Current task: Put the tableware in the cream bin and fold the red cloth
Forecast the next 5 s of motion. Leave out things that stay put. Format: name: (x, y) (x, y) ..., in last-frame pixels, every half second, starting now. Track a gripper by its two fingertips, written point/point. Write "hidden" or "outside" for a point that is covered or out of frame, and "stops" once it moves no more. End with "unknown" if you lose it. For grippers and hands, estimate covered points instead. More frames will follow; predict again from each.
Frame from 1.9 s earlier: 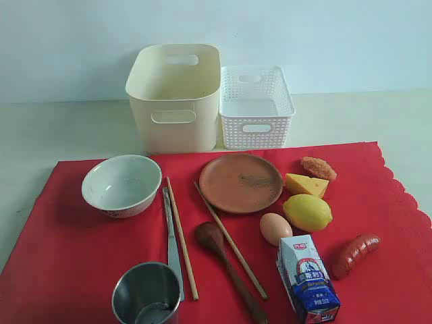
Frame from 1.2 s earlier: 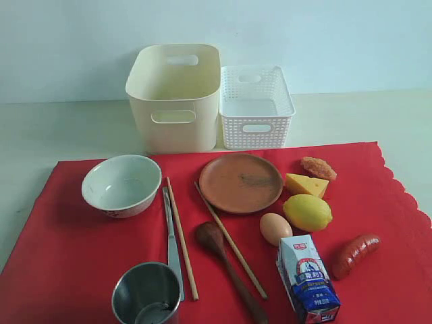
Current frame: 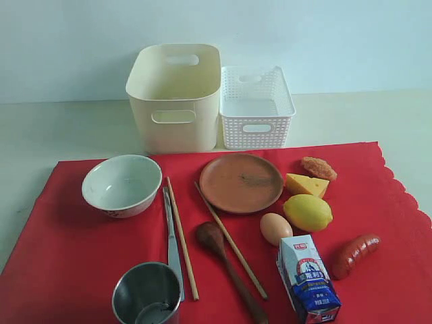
robot's right gripper: outside outside outside outside outside (425, 124)/(425, 124) (353, 188)/(385, 179) (306, 233)/(356, 214) (288, 276)/(338, 249) (278, 287)/(328, 264) (280, 302)/(320, 285)

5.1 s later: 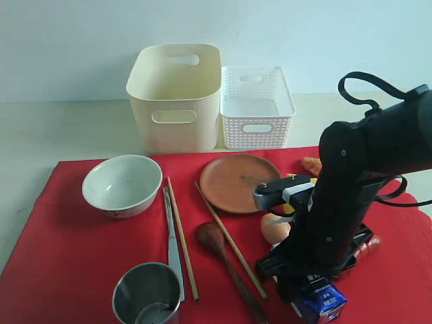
blue and white milk carton: (309, 281) (311, 283) (312, 224) (312, 157) (280, 94) (269, 65) (257, 65) (251, 96) (248, 110) stops
robot's right gripper: (282, 298)/(315, 284) (285, 301)/(318, 287) (280, 237)/(314, 223) (278, 167)/(313, 153) (251, 100)/(286, 91) (246, 69)/(277, 65) (239, 69)/(264, 66) (234, 102)/(257, 98) (233, 107)/(259, 103) (234, 73)/(265, 67) (255, 80)/(287, 69)

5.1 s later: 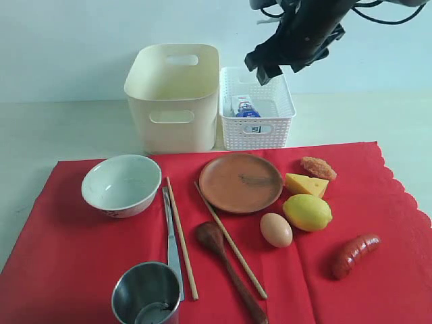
yellow lemon: (308, 213) (308, 213) (308, 213) (308, 213) (308, 213) (308, 213) (308, 212) (305, 210) (298, 206) (298, 205) (297, 158)
robot's right gripper: (260, 81)/(292, 69) (276, 79)/(310, 68) (285, 72)/(322, 61) (299, 100)/(338, 88) (289, 153)/(323, 141) (297, 204)/(327, 189) (293, 216)/(322, 200) (292, 216)/(320, 200) (290, 216)/(317, 204) (290, 213)/(317, 203) (292, 166)/(321, 155)

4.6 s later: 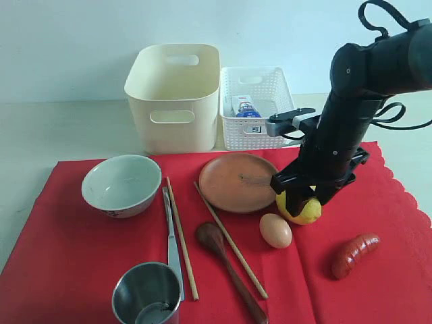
yellow lemon: (298, 205) (296, 151) (294, 97) (285, 92) (276, 90) (267, 89) (268, 96) (269, 102) (265, 97) stops
robot's right gripper: (290, 212)/(317, 201) (293, 159)/(322, 148) (286, 102)/(317, 92) (266, 61)/(294, 53) (270, 80)/(293, 75) (256, 75)/(278, 71) (262, 71)/(282, 65) (258, 77)/(287, 68) (275, 58)/(302, 50) (319, 51)/(341, 47) (348, 98)/(371, 92)

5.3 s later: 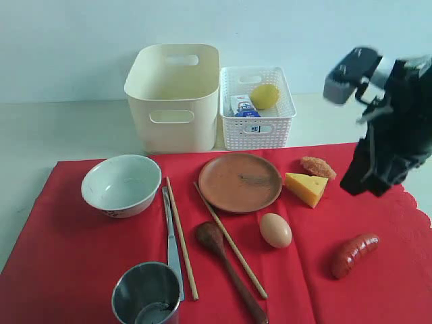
red sausage: (355, 255) (355, 255) (355, 255) (355, 255) (350, 249) (341, 241) (333, 221) (327, 202) (320, 200) (301, 163) (272, 103)
robot's right gripper: (344, 186)/(354, 169) (341, 237)/(340, 202) (365, 246)/(357, 208) (374, 265)/(362, 227) (365, 257)/(357, 229) (367, 258)/(362, 238) (354, 234)/(357, 217) (348, 218)/(352, 201) (340, 216)/(345, 200) (316, 179)/(326, 167) (278, 123)/(294, 118)

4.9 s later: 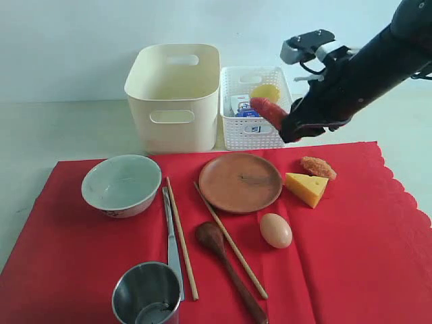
red sausage: (273, 115) (270, 65) (264, 82) (261, 99) (263, 118) stops
robot's right gripper: (281, 137)/(295, 130) (268, 79)/(284, 76) (263, 93)/(277, 89) (264, 109)/(278, 104) (270, 92)/(293, 86) (326, 66)/(326, 66) outside outside outside (303, 101)/(303, 101) (303, 164)/(316, 157)

